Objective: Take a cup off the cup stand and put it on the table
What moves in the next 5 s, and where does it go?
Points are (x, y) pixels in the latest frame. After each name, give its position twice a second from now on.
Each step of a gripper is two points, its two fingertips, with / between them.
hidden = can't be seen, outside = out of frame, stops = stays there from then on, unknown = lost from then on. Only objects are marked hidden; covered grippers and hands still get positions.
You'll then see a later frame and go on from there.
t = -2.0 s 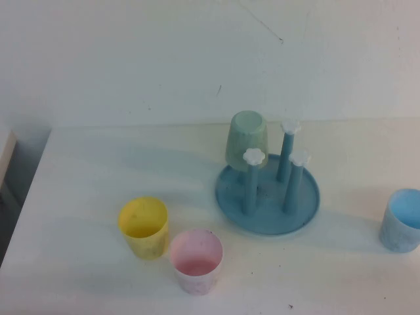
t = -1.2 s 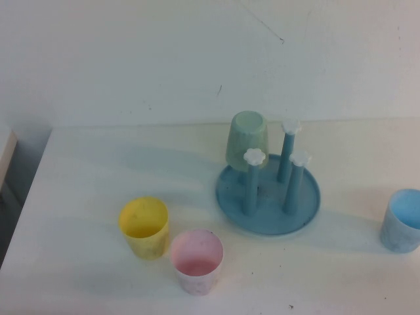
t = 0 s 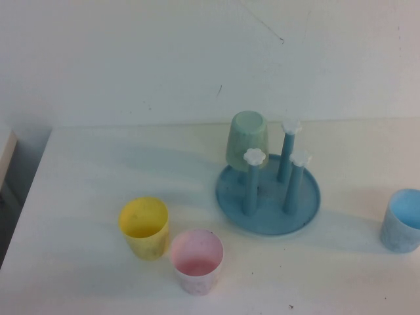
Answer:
green plastic cup: (247, 141) (247, 141) (247, 141) (247, 141) (247, 141) (247, 141) (248, 130) (251, 80) (248, 51) (245, 97) (242, 142)
robot's left gripper: outside (10, 249)/(10, 249) (128, 107)/(128, 107) (213, 101)/(242, 127) (238, 107)/(273, 131) (231, 118)/(266, 136) (237, 129)/(264, 144) (240, 44)/(273, 61) (220, 32)/(261, 43) (194, 162)/(233, 159) (226, 170)/(241, 136)

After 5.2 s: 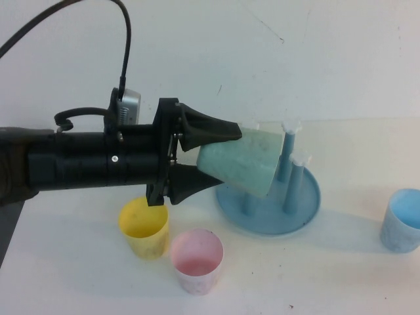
green plastic cup: (241, 161) (240, 159) (240, 158) (240, 157) (240, 156) (240, 155) (265, 164) (305, 181) (355, 225) (381, 244) (375, 247)
robot's left gripper: (230, 173)/(242, 136) (233, 178)/(240, 134) (233, 179)/(240, 134) (233, 179)/(240, 134) (233, 177)/(240, 133) (233, 173)/(240, 129) (230, 175)/(242, 127) (160, 125)/(160, 119) (155, 143)/(155, 143) (149, 141)/(149, 141) (143, 145)/(143, 145)
robot's right gripper: outside (377, 183)/(381, 181) (318, 183)/(320, 171) (265, 174)/(267, 165) (234, 164)/(235, 162) (232, 163)/(233, 162) (232, 162)/(233, 161) (295, 199)/(296, 198) (402, 287)/(403, 284) (372, 269)/(373, 266) (357, 257)/(367, 240)

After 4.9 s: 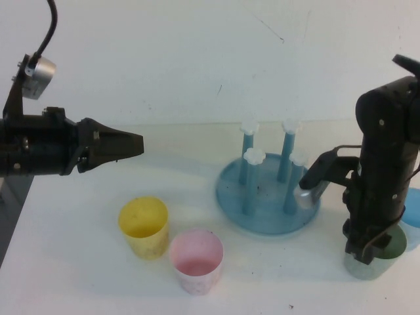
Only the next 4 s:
robot's left gripper: (144, 146)/(144, 146) (112, 141)/(112, 141) (12, 171)/(13, 171) (50, 282)/(50, 282) outside outside outside outside outside
robot's right gripper: (361, 262)/(370, 246) (363, 201)/(374, 180) (387, 194)/(392, 186) (408, 216)/(408, 216) (410, 212)/(410, 212) outside outside outside outside

